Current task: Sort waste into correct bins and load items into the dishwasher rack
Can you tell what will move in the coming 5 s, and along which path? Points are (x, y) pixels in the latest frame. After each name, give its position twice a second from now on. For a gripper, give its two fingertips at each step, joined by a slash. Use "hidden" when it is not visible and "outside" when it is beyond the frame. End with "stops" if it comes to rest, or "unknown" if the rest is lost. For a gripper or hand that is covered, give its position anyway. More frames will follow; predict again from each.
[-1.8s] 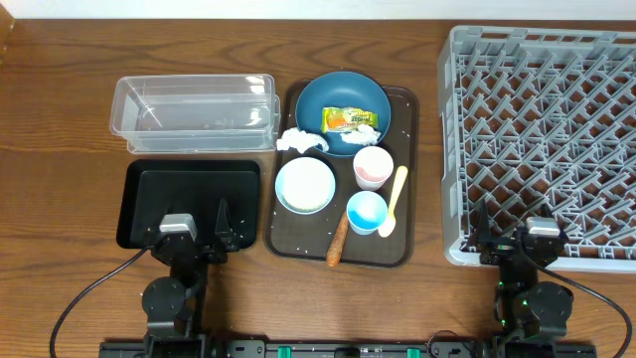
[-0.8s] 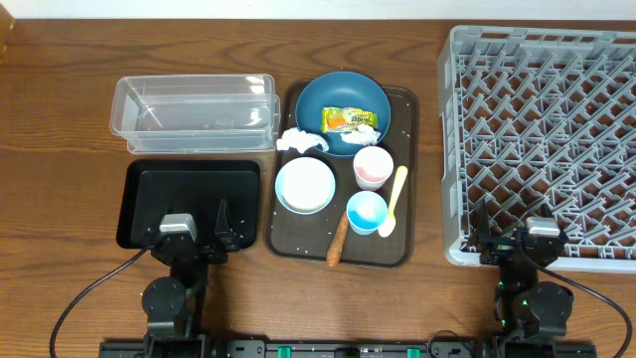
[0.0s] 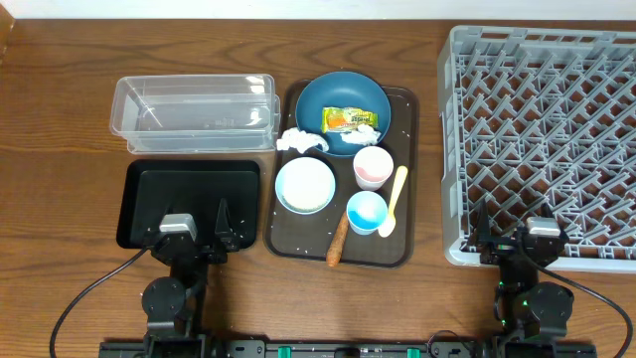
left gripper: (223, 200)/(167, 203) (225, 192)/(175, 179) (231, 198)/(225, 159) (263, 182)/(261, 146) (295, 166)/(298, 132) (307, 164)/(313, 131) (315, 165)/(322, 133) (316, 162)/(324, 135) (314, 158)/(319, 138) (311, 153)/(316, 141) (279, 135)/(282, 125)
right gripper: (483, 201)/(546, 204) (489, 198)/(545, 195) (493, 199)/(503, 159) (487, 189)/(494, 150) (482, 178)/(485, 140) (480, 176)/(482, 138) stops

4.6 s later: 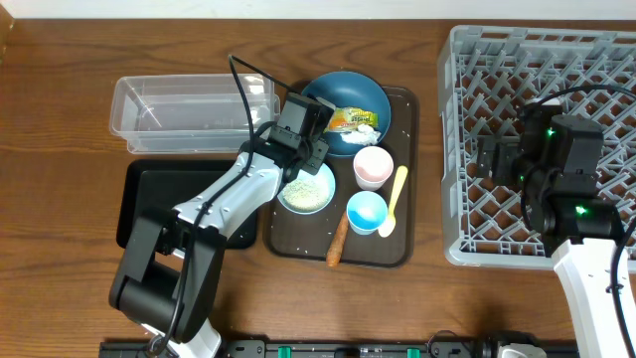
small crumpled white tissue: (361, 135) (361, 135) (361, 135) (361, 135) (361, 135) (361, 135) (363, 135) (339, 130) (273, 120) (241, 119) (237, 122)
left gripper: (311, 152)/(315, 141) (271, 131)/(273, 121) (247, 120)/(248, 99) (273, 116)/(274, 78) (334, 118)/(338, 83) (352, 139)/(358, 110) (355, 141)/(360, 125) (338, 128)/(341, 118) (285, 110)/(288, 97) (266, 104)/(270, 80) (285, 108)/(291, 72)

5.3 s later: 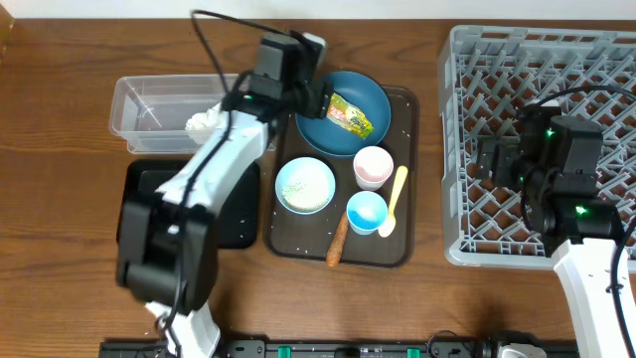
yellow-green snack wrapper: (346, 114) (346, 114) (345, 113) (358, 119) (359, 121) (345, 122) (334, 122) (336, 124) (337, 125) (336, 123) (333, 116)
dark blue plate: (343, 113) (342, 113) (338, 111) (332, 112) (332, 112) (332, 112) (332, 112) (331, 112) (328, 112) stops
left gripper: (324, 117)/(331, 85) (332, 126)/(341, 100) (335, 122)/(341, 105) (340, 122)/(343, 114) (336, 126)/(341, 112) (329, 124)/(337, 101) (327, 129)/(336, 102) (326, 136)/(334, 113) (324, 134)/(329, 119) (322, 128)/(325, 120) (318, 121)/(321, 113)

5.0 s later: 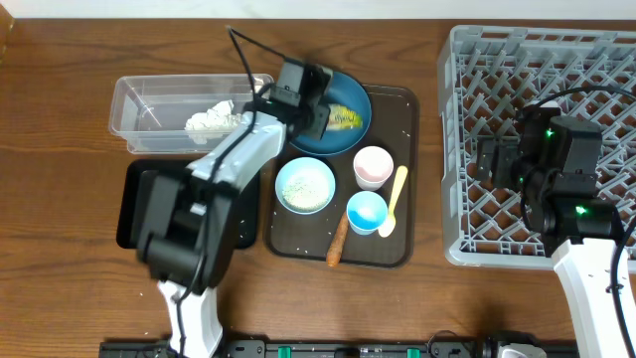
yellow-green snack wrapper: (337, 117) (273, 91) (241, 93) (241, 111) (241, 115) (241, 115) (241, 115) (241, 115) (241, 115) hidden hidden
pink cup: (373, 167) (373, 167) (373, 167) (373, 167) (373, 167) (371, 167) (361, 137) (359, 84) (389, 100) (395, 105) (394, 106)
left gripper: (322, 122)/(325, 114) (258, 100)/(260, 92) (242, 101)/(243, 84) (266, 115)/(267, 81) (333, 150)/(341, 119) (355, 166)/(364, 147) (345, 140)/(349, 130) (338, 87)/(337, 78) (367, 98)/(368, 90) (375, 101)/(376, 93) (374, 103)/(375, 93)
right gripper: (478, 176)/(480, 138) (478, 176)/(480, 138) (478, 176)/(480, 138) (478, 176)/(480, 138) (478, 176)/(480, 138) (478, 176)/(480, 138) (474, 170)/(476, 132) (446, 152)/(453, 111) (401, 141)/(423, 94) (394, 136)/(413, 87) (392, 132)/(411, 92)

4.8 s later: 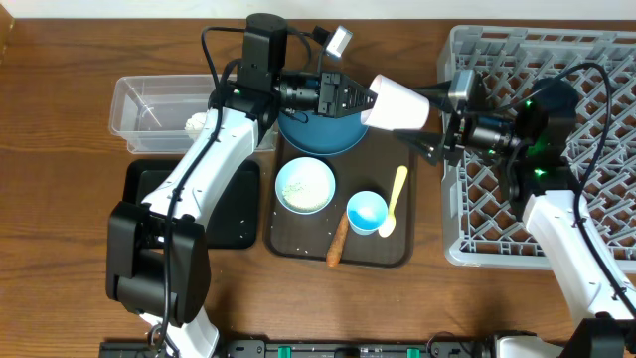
pink cup: (395, 105) (393, 106) (410, 112) (533, 102) hidden hidden (634, 212) (634, 212) hidden hidden hidden
left gripper: (375, 101)/(376, 93) (372, 105)/(374, 92) (320, 131)/(317, 107) (292, 137)/(292, 102) (288, 137)/(288, 101) (288, 137)/(288, 101) (288, 137)/(288, 101) (299, 147)/(301, 111) (334, 189)/(343, 160) (348, 208)/(358, 186) (356, 219)/(365, 204)
right gripper: (393, 132)/(411, 91) (392, 131)/(410, 96) (405, 129)/(427, 110) (526, 120)/(543, 98) outside outside outside outside (515, 110)/(523, 81) (506, 112)/(513, 80) (494, 113)/(501, 80)

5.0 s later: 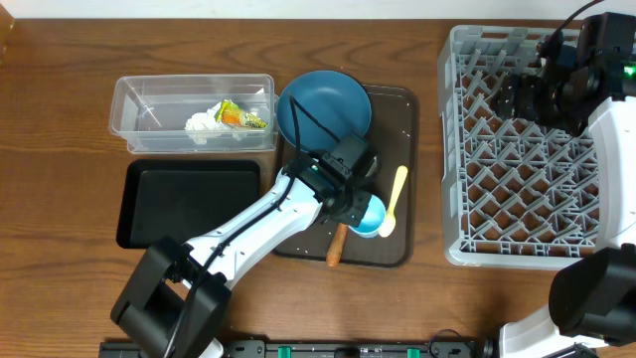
light blue cup: (366, 216) (364, 151) (345, 74) (365, 92) (365, 92) (375, 97) (510, 106) (598, 167) (599, 184) (600, 202) (591, 209)
left gripper: (356, 219)/(365, 204) (349, 158)/(353, 148) (323, 79)/(323, 70) (342, 93)/(343, 86) (342, 94)/(343, 86) (340, 105)/(338, 89) (284, 138)/(283, 104) (271, 138)/(268, 99) stops
right gripper: (494, 113)/(501, 80) (499, 115)/(504, 78) (440, 103)/(465, 80) (378, 119)/(386, 71) (367, 115)/(378, 73) (371, 112)/(392, 85) (502, 117)/(519, 92) (580, 163)/(596, 142) (578, 175)/(592, 148) (577, 187)/(589, 155) (574, 182)/(586, 151)

